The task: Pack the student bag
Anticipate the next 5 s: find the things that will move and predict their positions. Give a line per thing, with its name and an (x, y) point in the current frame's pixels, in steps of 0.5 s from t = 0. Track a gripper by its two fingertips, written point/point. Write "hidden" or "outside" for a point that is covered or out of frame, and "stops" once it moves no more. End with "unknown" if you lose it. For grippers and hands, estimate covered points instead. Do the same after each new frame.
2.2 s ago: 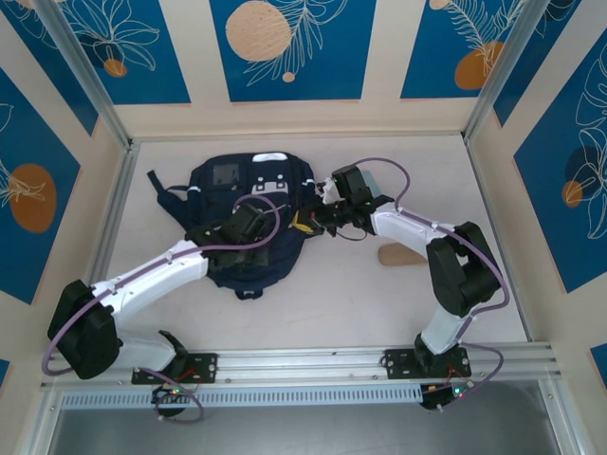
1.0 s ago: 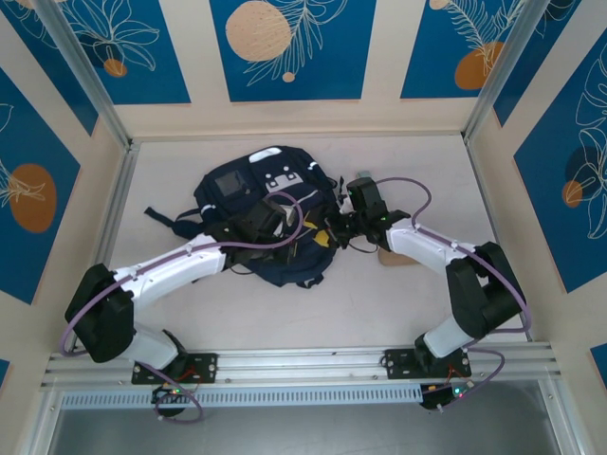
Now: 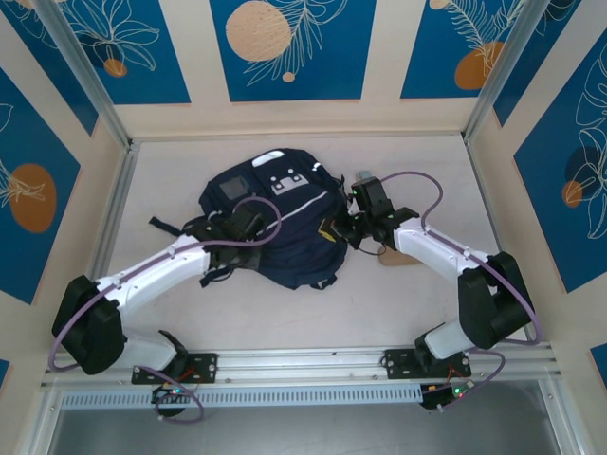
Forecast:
navy backpack: (274, 217) (269, 217) (263, 217) (260, 217) stops
tan glasses case: (408, 253) (408, 253) (408, 253) (408, 253) (408, 253) (409, 257) (411, 258) (409, 256) (403, 247) (394, 237) (387, 236)
left gripper: (259, 258)/(257, 264) (243, 241)/(240, 248) (227, 224)/(225, 236) (220, 214)/(219, 233) (225, 213)/(225, 234) (229, 214)/(227, 235) (230, 214)/(228, 235) (232, 214)/(230, 235) (267, 222)/(263, 241) (293, 237)/(282, 251) (285, 233)/(280, 238)
right gripper: (319, 229)/(322, 233) (311, 232)/(314, 236) (305, 224)/(308, 233) (321, 214)/(332, 233) (367, 228)/(398, 255) (383, 238)/(413, 267) (388, 248)/(414, 274) (391, 253)/(410, 272) (387, 247)/(407, 264) (375, 236)/(398, 249) (369, 236)/(393, 249)

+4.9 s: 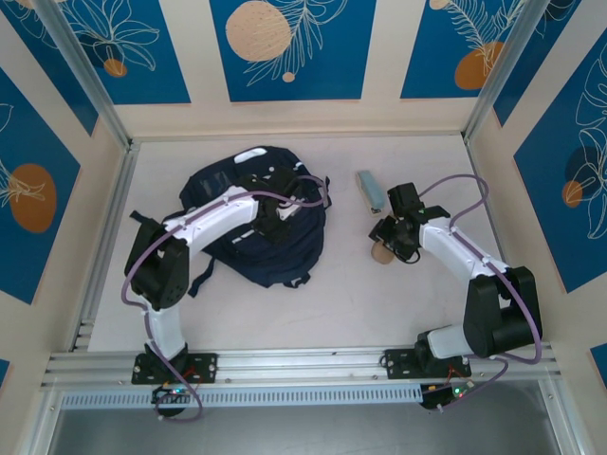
navy backpack: (258, 215) (258, 215) (268, 219) (278, 221) (275, 216) stops
tan glasses case: (392, 237) (363, 235) (320, 226) (300, 204) (285, 200) (283, 201) hidden hidden hidden hidden hidden
left gripper: (286, 238)/(282, 243) (283, 218)/(279, 223) (286, 197)/(283, 203) (286, 180)/(284, 186) (285, 169)/(283, 176) (289, 180)/(287, 190) (287, 207)/(283, 224) (264, 234)/(258, 251) (256, 237)/(249, 252) (253, 241)/(248, 249) (250, 246)/(247, 251)
right gripper: (373, 236)/(396, 249) (346, 237)/(371, 248) (306, 228)/(330, 241) (290, 207)/(312, 224) (292, 203)/(309, 220) (315, 213)/(335, 230) (337, 232)/(354, 248) (314, 229)/(333, 241) (309, 229)/(329, 240) (312, 231)/(330, 241) (315, 233)/(332, 242)

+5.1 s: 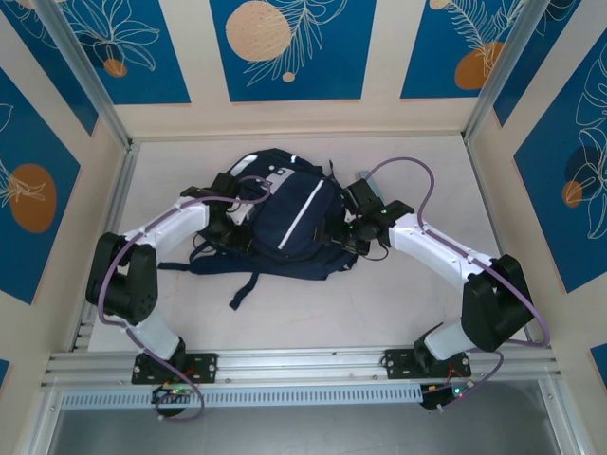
navy backpack: (274, 217) (267, 217) (260, 216) (256, 216) (257, 216) (257, 216) (257, 216) (257, 216) (259, 215) (267, 219) (267, 219)
left gripper: (249, 246)/(247, 251) (256, 249)/(253, 254) (263, 252)/(260, 257) (275, 250)/(272, 258) (296, 243)/(292, 257) (263, 226)/(265, 244) (289, 232)/(285, 249) (305, 237)/(294, 249) (299, 226)/(293, 232) (293, 218)/(288, 223) (291, 213)/(286, 218)
right gripper: (316, 233)/(333, 243) (306, 235)/(325, 246) (296, 238)/(317, 249) (294, 238)/(316, 250) (303, 235)/(327, 247) (288, 241)/(296, 253) (311, 237)/(323, 251) (338, 236)/(358, 252) (331, 231)/(343, 245) (301, 246)/(308, 260) (289, 246)/(300, 260)

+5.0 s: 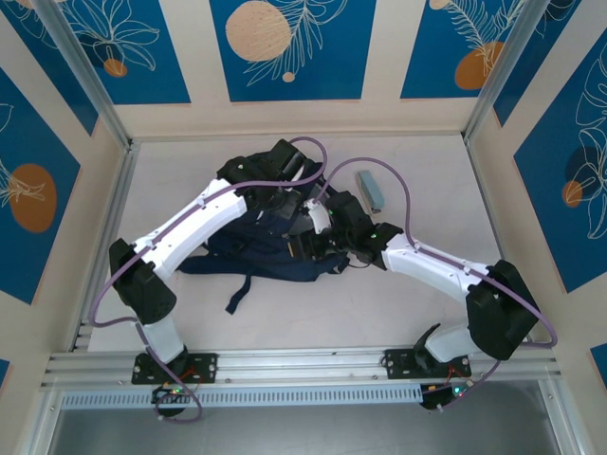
navy backpack: (267, 219) (267, 219) (282, 220) (277, 218) (263, 212) (258, 211) (253, 213) (248, 215) (243, 217) (238, 218) (233, 219)
left gripper: (291, 213)/(286, 218) (291, 211)/(286, 216) (304, 209)/(299, 218) (296, 208)/(291, 226) (257, 222)/(263, 234) (249, 226)/(252, 232) (237, 229)/(240, 235) (225, 233)/(228, 239) (213, 236)/(216, 242) (213, 239)/(215, 244) (212, 241)/(214, 247)
right gripper: (289, 246)/(300, 260) (289, 245)/(302, 259) (310, 247)/(324, 267) (307, 249)/(322, 267) (281, 242)/(297, 258) (270, 242)/(286, 257) (272, 242)/(286, 257) (273, 242)/(286, 257) (275, 243)/(285, 257) (261, 246)/(273, 260) (248, 249)/(260, 263)

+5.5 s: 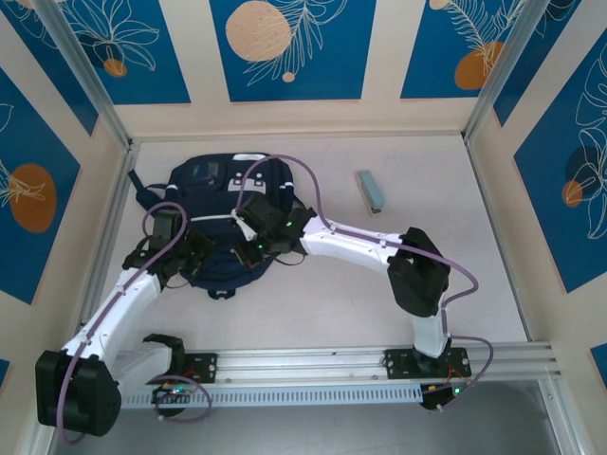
navy backpack: (229, 220) (229, 220) (229, 220) (231, 220) (249, 223) (267, 226) (272, 227) stops
left gripper: (211, 244)/(212, 249) (213, 244)/(214, 250) (213, 245)/(214, 250) (214, 242)/(216, 248) (219, 228)/(223, 239) (240, 220)/(243, 235) (268, 211)/(269, 227) (276, 199)/(266, 212) (272, 208)/(263, 214) stops
right gripper: (234, 252)/(248, 266) (264, 236)/(273, 250) (278, 218)/(287, 230) (279, 205)/(287, 214) (297, 210)/(304, 218) (307, 214)/(321, 222) (295, 211)/(320, 220) (294, 221)/(319, 226) (300, 239)/(320, 240) (300, 243)/(320, 243) (301, 247)/(320, 247)

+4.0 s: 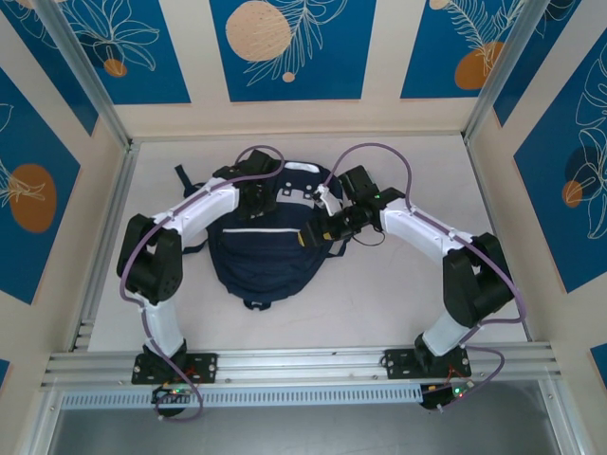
left gripper: (272, 208)/(263, 214) (271, 208)/(264, 214) (270, 208)/(264, 213) (278, 208)/(273, 213) (289, 208)/(283, 213) (299, 208)/(293, 212) (308, 200)/(302, 208) (311, 208)/(306, 219) (303, 239)/(301, 255) (300, 255)/(297, 267) (309, 259)/(305, 268)
right gripper: (300, 239)/(320, 240) (300, 243)/(320, 243) (301, 247)/(320, 247) (303, 249)/(321, 252) (306, 251)/(321, 258) (309, 252)/(321, 264) (312, 252)/(319, 264) (313, 247)/(320, 260) (313, 238)/(326, 250) (305, 241)/(315, 251) (313, 237)/(329, 249)

